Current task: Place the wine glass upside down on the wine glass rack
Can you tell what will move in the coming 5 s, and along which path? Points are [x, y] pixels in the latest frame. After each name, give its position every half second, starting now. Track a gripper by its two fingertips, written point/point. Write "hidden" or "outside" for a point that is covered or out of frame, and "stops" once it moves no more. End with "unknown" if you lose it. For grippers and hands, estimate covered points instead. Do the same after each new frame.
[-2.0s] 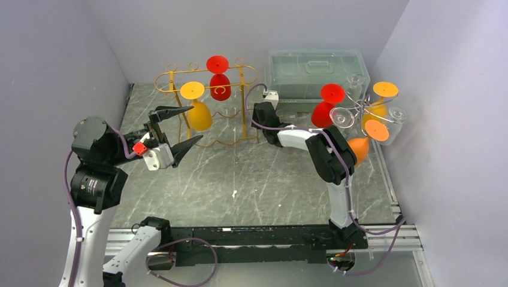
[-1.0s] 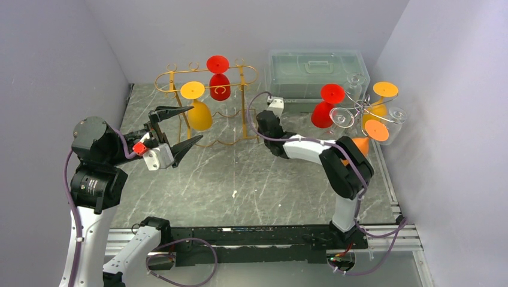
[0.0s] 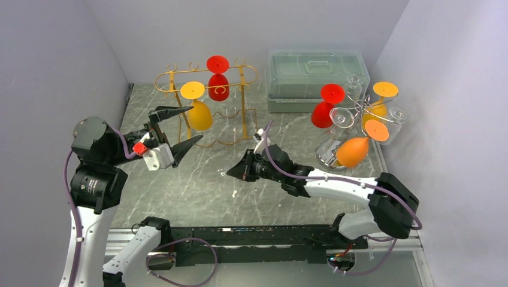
clear wine glass: [223, 174] [215, 178] [214, 178] [213, 177] [212, 175] [210, 175] [212, 173] [221, 148] [220, 122] [219, 113] [221, 105]
robot's right gripper: [228, 172]/[228, 172] [212, 178]/[212, 178] [215, 171]/[223, 176] [221, 178]/[237, 175] [216, 206]/[229, 188] [203, 196]/[216, 178] [210, 190]/[219, 178] [217, 161]/[228, 148] [213, 145]/[223, 131] [219, 135]/[229, 123] [219, 127]/[229, 116]

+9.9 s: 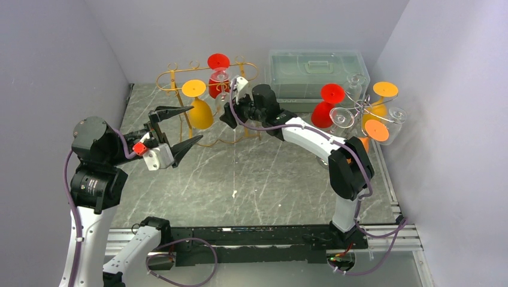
clear wine glass: [224, 96] [224, 98] [223, 107] stops
chrome stand with hanging glasses: [355, 125] [355, 125] [355, 125] [355, 125] [355, 125] [355, 125] [355, 124] [356, 123] [357, 118] [356, 113] [353, 114]
orange wine glass: [360, 146] [360, 146] [360, 146] [360, 146] [360, 146] [363, 145] [366, 144] [369, 143] [360, 136] [351, 129] [341, 128]
robot's right gripper: [221, 118]/[231, 108] [221, 120]/[232, 109] [216, 122]/[233, 108] [224, 135]/[242, 120] [257, 166]/[263, 163] [304, 183]/[305, 183] [321, 179]/[321, 179] [326, 171]/[326, 171] [325, 162]/[325, 162] [321, 154]/[321, 154] [293, 157]/[297, 158]

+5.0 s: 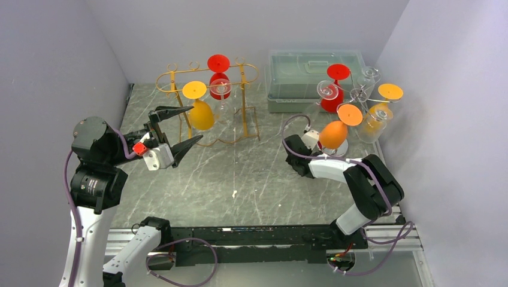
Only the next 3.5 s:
chrome stand with hanging glasses: [353, 114] [353, 115] [353, 115] [356, 114] [364, 112] stops
orange wine glass: [340, 128] [338, 128] [339, 127] [349, 125] [361, 123] [363, 128] stops
robot's right gripper: [292, 157]/[296, 159] [275, 158]/[285, 160] [271, 148]/[292, 140] [302, 128]/[323, 125] [313, 129]/[334, 127] [322, 144]/[343, 146] stops

